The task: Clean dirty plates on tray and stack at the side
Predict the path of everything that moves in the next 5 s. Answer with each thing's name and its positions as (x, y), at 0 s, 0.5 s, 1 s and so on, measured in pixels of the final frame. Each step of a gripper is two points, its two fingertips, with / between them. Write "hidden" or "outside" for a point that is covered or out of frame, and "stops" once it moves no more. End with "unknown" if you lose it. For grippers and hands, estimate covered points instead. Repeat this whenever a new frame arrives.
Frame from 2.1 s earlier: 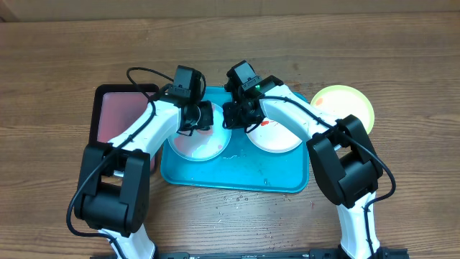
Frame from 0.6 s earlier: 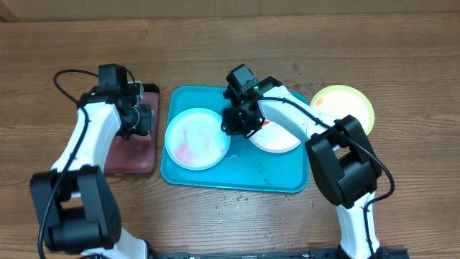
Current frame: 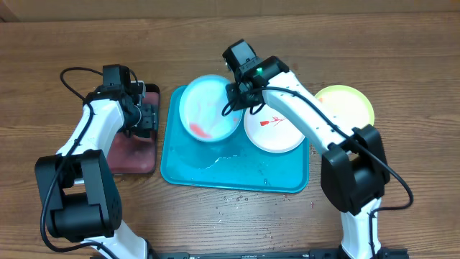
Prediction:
light blue plate: (211, 108) (214, 97) (213, 78) (216, 74) (218, 70) (218, 70) (218, 70) (217, 70) (242, 67) (299, 67) (333, 87)
robot's left gripper: (131, 123)/(155, 121) (130, 113)/(152, 110) (131, 111)/(152, 109) (133, 114)/(154, 111) (143, 117)/(144, 117) (128, 131)/(155, 128) (139, 136)/(139, 136) (126, 122)/(152, 118) (143, 122)/(164, 118) (176, 118)/(176, 118) (189, 125)/(189, 125)
robot's right gripper: (244, 98)/(244, 98) (245, 85)/(245, 85) (241, 75)/(241, 75) (244, 71)/(244, 71) (244, 71)/(244, 71) (244, 71)/(244, 71) (243, 71)/(244, 71) (243, 71)/(243, 71) (272, 74)/(272, 74) (335, 81)/(335, 81) (371, 107)/(371, 107)

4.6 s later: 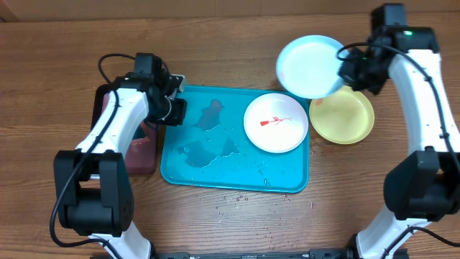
light blue plate: (311, 67) (338, 92) (343, 111) stops
white plate: (276, 123) (276, 123) (275, 122) (268, 120) (262, 117) (259, 117) (259, 117) (245, 122) (225, 120) (217, 118) (218, 122)
green and orange sponge: (139, 132) (139, 132) (139, 132) (138, 132) (133, 132) stops
teal tray: (235, 139) (235, 139) (234, 138) (228, 136) (223, 135) stops
robot's left gripper: (180, 118)/(181, 118) (188, 127)/(188, 127) (173, 128)/(174, 128) (164, 128)/(164, 128) (158, 127)/(158, 127) (148, 113)/(164, 109) (141, 116)/(160, 112) (141, 116)/(160, 113) (136, 120)/(156, 117) (115, 128)/(136, 121) (114, 136)/(133, 126)
robot's right gripper: (345, 84)/(345, 84) (373, 112)/(373, 112) (372, 117)/(376, 121) (356, 111)/(362, 115) (313, 111)/(323, 115) (286, 118)/(298, 122) (278, 135)/(288, 139) (275, 140)/(276, 140) (255, 116)/(255, 116) (252, 131)/(252, 131) (250, 122)/(250, 122)

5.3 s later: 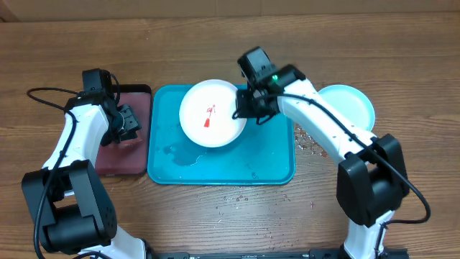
white plate: (213, 113) (213, 121) (213, 121) (213, 121) (213, 121) (213, 121) (211, 122) (209, 123) (207, 131) (205, 134) (204, 134)
green and orange sponge: (129, 132) (129, 134) (129, 132) (122, 119) (118, 117) (117, 119) (119, 118) (121, 117) (174, 123) (195, 123) (194, 118)
robot's left gripper: (114, 135)/(133, 126) (127, 133)/(128, 132) (127, 134)/(127, 134) (130, 119)/(130, 119) (120, 127)/(120, 127) (119, 127)/(119, 127) (119, 127)/(119, 127) (126, 126)/(126, 125) (184, 122)/(184, 122) (203, 136)/(203, 136) (187, 131)/(187, 131)
robot's right gripper: (246, 111)/(246, 111) (246, 118)/(246, 118) (246, 118)/(246, 118) (246, 118)/(246, 118) (246, 118)/(246, 118) (246, 118)/(246, 118) (246, 118)/(246, 118) (241, 120)/(241, 120) (237, 129)/(237, 129) stops

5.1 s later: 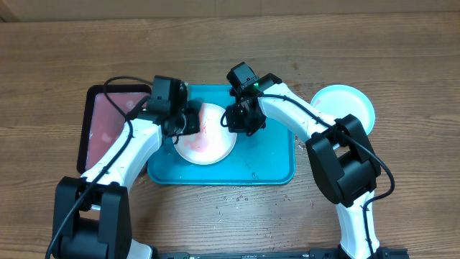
green and orange sponge: (194, 117) (202, 125) (188, 124) (206, 121) (188, 124) (150, 117) (132, 122) (129, 131) stops
robot's left gripper: (194, 122)/(194, 122) (207, 135)/(207, 135) (188, 128)/(188, 128) (205, 124)/(206, 124) (182, 130)/(183, 130) (153, 114)/(153, 114) (132, 126)/(132, 126) (117, 135)/(142, 130) (128, 141)/(137, 139) (125, 144)/(136, 142) (108, 122)/(136, 115)

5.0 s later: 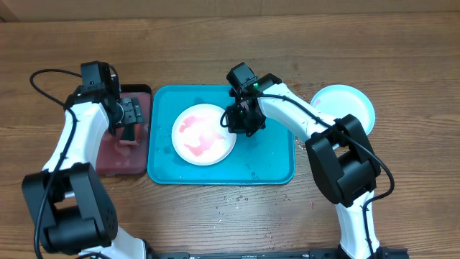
white plate: (204, 134) (204, 134) (205, 129) (208, 116) (211, 103) (210, 91) (213, 83) (215, 77) (212, 77) (260, 73) (327, 82)
robot's left gripper: (108, 122)/(136, 115) (132, 123)/(132, 123) (119, 130)/(145, 123) (120, 139)/(150, 129) stops
robot's right gripper: (236, 132)/(236, 132) (236, 132)/(236, 132) (236, 132)/(236, 132) (242, 126)/(242, 126) (250, 97)/(250, 97) (239, 89)/(239, 89) (243, 84)/(243, 84) (245, 80)/(245, 80) (245, 79)/(245, 79) (287, 82)/(287, 82) (360, 102)/(360, 102)

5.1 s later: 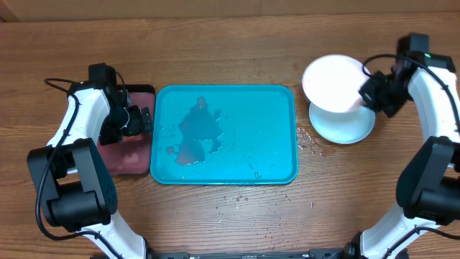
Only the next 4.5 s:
white plate: (336, 83) (342, 108) (342, 113) stops
robot's left gripper: (121, 140)/(151, 130) (121, 140)/(151, 130) (119, 129)/(151, 118) (121, 141)/(154, 129) (114, 142)/(150, 131) (107, 148)/(146, 141) (110, 150)/(148, 142) (115, 152)/(151, 144) (120, 156)/(154, 147) (123, 160)/(157, 151)
robot's right gripper: (363, 107)/(363, 107) (358, 121)/(371, 136) (328, 101)/(347, 115) (280, 106)/(312, 109) (290, 101)/(325, 104) (307, 114)/(345, 115) (308, 114)/(345, 116) (311, 96)/(350, 95) (336, 105)/(376, 102) (339, 135)/(379, 129)

